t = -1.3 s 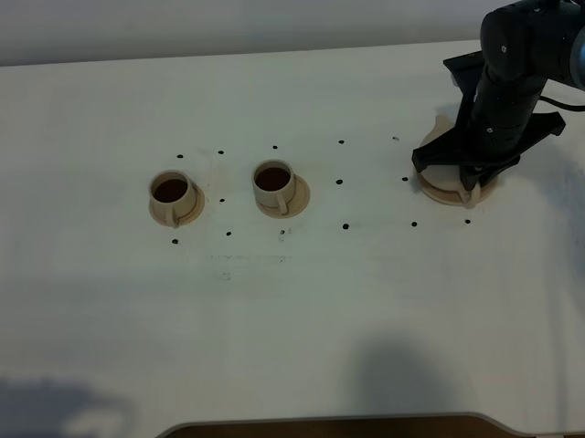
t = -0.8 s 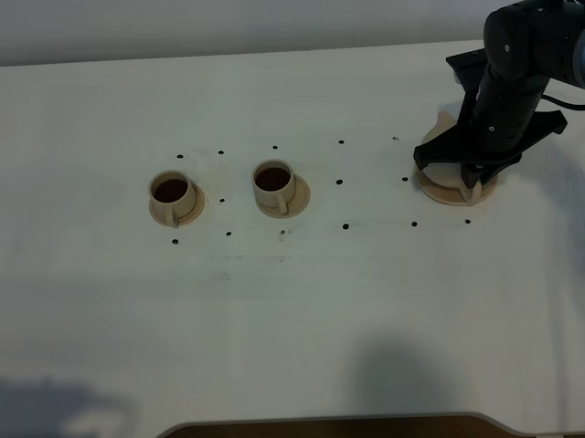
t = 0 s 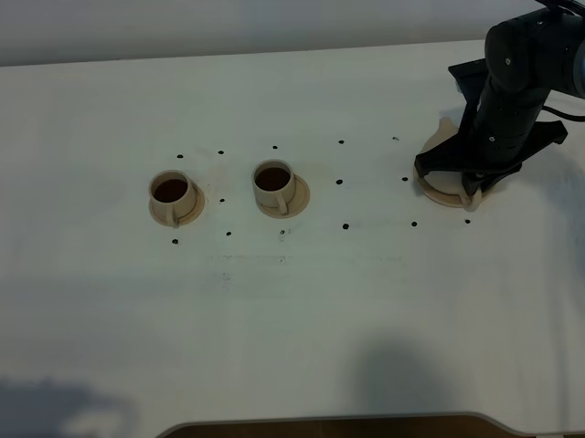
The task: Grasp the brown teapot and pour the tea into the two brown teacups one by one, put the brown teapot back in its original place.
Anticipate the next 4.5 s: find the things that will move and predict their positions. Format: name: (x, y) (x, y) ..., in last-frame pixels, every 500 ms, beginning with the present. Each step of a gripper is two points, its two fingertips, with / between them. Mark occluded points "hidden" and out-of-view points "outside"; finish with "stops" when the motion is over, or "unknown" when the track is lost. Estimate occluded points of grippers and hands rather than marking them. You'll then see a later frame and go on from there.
black robot gripper: (470, 194)/(482, 192) (470, 194)/(503, 186) (509, 240)/(556, 229) outside outside outside outside outside outside outside

